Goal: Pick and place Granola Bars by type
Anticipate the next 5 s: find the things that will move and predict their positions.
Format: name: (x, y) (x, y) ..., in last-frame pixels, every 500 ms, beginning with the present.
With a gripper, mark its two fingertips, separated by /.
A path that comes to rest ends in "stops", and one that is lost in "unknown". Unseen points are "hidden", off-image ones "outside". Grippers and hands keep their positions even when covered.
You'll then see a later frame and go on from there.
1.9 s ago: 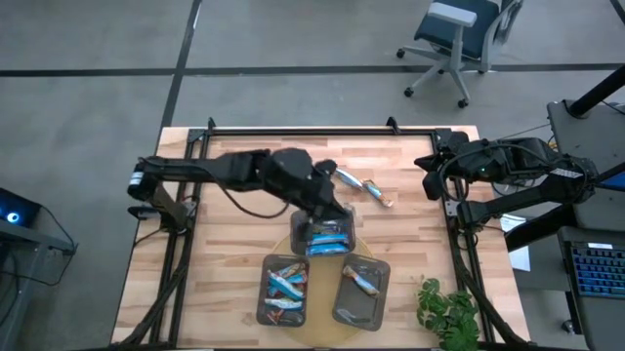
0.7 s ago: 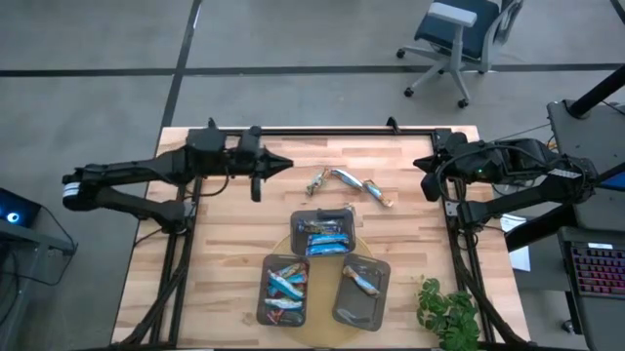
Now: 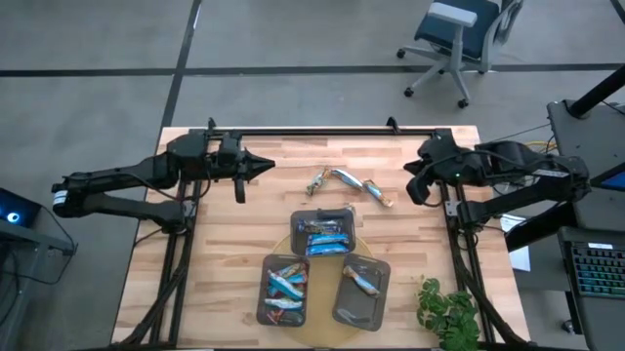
blue and silver granola bar: (378, 193) (378, 193) (378, 193) (378, 193) (378, 193) (378, 193) (378, 193) (379, 193) (381, 191) (384, 182) (385, 181)
robot's right gripper: (405, 167)/(405, 167) (400, 163)/(402, 162) (390, 167)/(401, 160) (382, 173)/(392, 164) (371, 181)/(380, 171) (372, 192)/(380, 183) (372, 197)/(380, 189) (375, 196)/(380, 192) (379, 196)/(381, 195) (385, 187)/(386, 185) (380, 181)/(381, 180)

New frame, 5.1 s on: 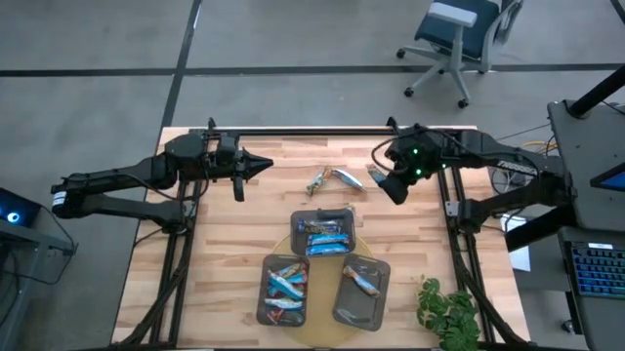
blue and silver granola bar: (385, 181) (382, 231) (375, 265) hidden (365, 292) (363, 296) (360, 300) stops
robot's left gripper: (273, 161)/(273, 161) (273, 161)/(273, 161) (273, 161)/(273, 161) (273, 161)/(273, 161) (273, 164)/(273, 164) (272, 164)/(272, 164) (272, 164)/(272, 164) (272, 164)/(272, 164) (272, 164)/(272, 164) (272, 160)/(272, 160) (282, 143)/(283, 147)
robot's right gripper: (379, 185)/(380, 184) (378, 233)/(379, 231) (369, 273)/(369, 272) (364, 283)/(364, 281) (366, 283)/(366, 281) (369, 285)/(371, 277) (368, 284)/(370, 276) (363, 265)/(364, 261) (368, 235)/(368, 235) (370, 207)/(370, 207) (369, 203)/(369, 203)

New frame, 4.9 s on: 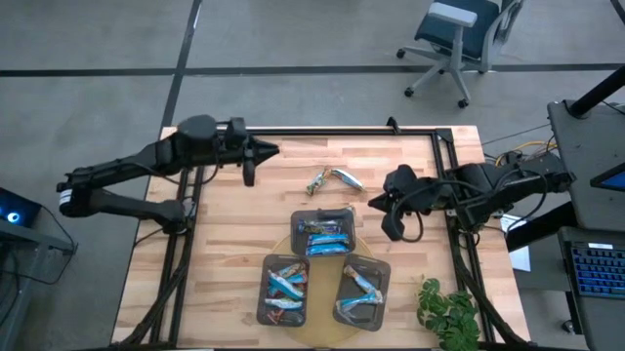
blue and gold granola bar: (317, 181) (317, 181) (317, 181) (317, 181) (317, 181) (317, 181) (317, 181) (316, 180) (316, 178) (319, 179) (333, 184)
robot's left gripper: (278, 148)/(278, 150) (293, 131)/(299, 143) (311, 123)/(320, 133) (316, 151)/(324, 160) (317, 168)/(326, 177) (317, 173)/(326, 182) (317, 177)/(323, 183) (318, 178)/(321, 182) (317, 180)/(321, 183) (317, 175)/(319, 179) (337, 173)/(339, 177)
robot's right gripper: (369, 204)/(369, 204) (370, 204)/(370, 204) (373, 204)/(373, 204) (379, 205)/(379, 205) (380, 205)/(380, 205) (380, 205)/(380, 205) (380, 205)/(380, 205) (380, 205)/(380, 205) (380, 205)/(380, 205) (380, 205)/(380, 205) (385, 202)/(385, 202)

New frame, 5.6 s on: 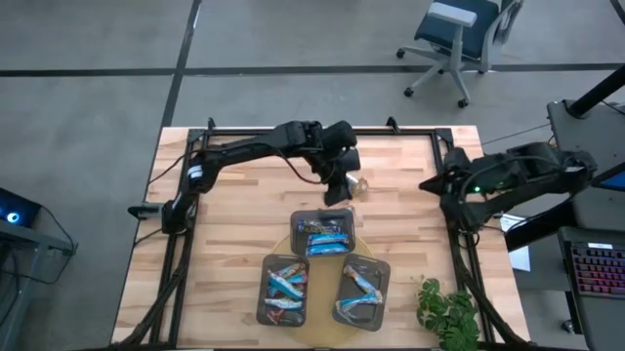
blue and gold granola bar: (350, 190) (354, 232) (362, 257) (365, 268) (364, 275) (364, 277) (365, 279) (363, 277) (362, 280) (355, 293) (355, 307)
robot's left gripper: (349, 193)/(350, 197) (352, 233)/(350, 238) (359, 257)/(356, 263) (374, 268)/(371, 274) (372, 276)/(370, 281) (372, 275)/(370, 280) (369, 281)/(368, 286) (370, 276)/(369, 281) (369, 278)/(367, 283) (365, 283)/(362, 292) (369, 282)/(366, 291)

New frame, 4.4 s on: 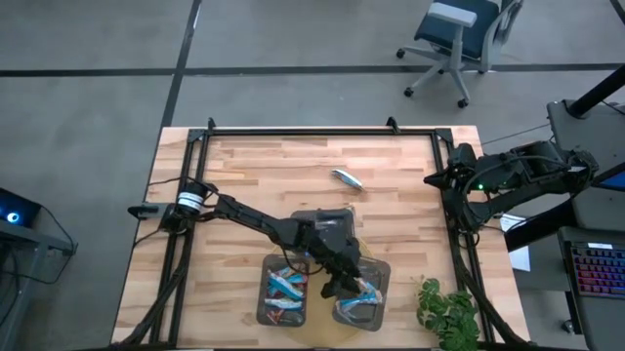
blue and gold granola bar: (355, 291) (355, 304) (355, 312) stops
robot's left gripper: (364, 283)/(361, 292) (368, 283)/(365, 292) (372, 267)/(370, 271) (358, 233)/(358, 233) (330, 176)/(330, 176) (307, 157)/(307, 157) (278, 158)/(278, 158) (275, 157)/(275, 157) stops
robot's right gripper: (424, 181)/(424, 181) (424, 181)/(424, 181) (424, 181)/(424, 181) (424, 181)/(424, 181) (424, 178)/(424, 178) (419, 174)/(419, 173) (407, 169)/(407, 169) (394, 159)/(394, 159) (378, 147)/(384, 140) (361, 151)/(368, 139) (353, 151)/(360, 140)

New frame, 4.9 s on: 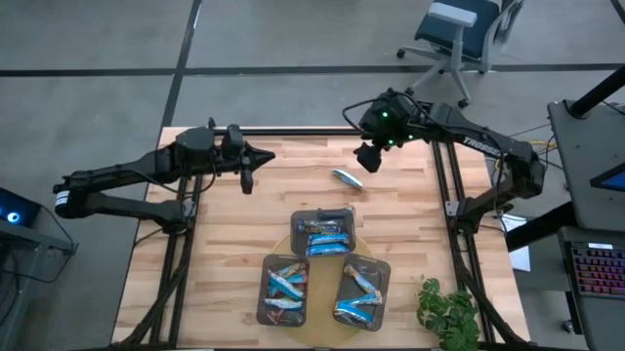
blue and silver granola bar: (348, 179) (348, 179) (348, 179) (348, 179) (350, 178) (349, 177) (347, 176) (341, 173) (340, 195) (355, 244) (362, 257)
robot's right gripper: (355, 152)/(362, 140) (355, 167)/(362, 156) (356, 179)/(362, 169) (354, 184)/(360, 174) (349, 193)/(355, 184) (347, 189)/(351, 183) (349, 186)/(350, 184) (345, 180)/(346, 179) (348, 201)/(348, 199) (366, 248)/(366, 246) (381, 279)/(381, 277)

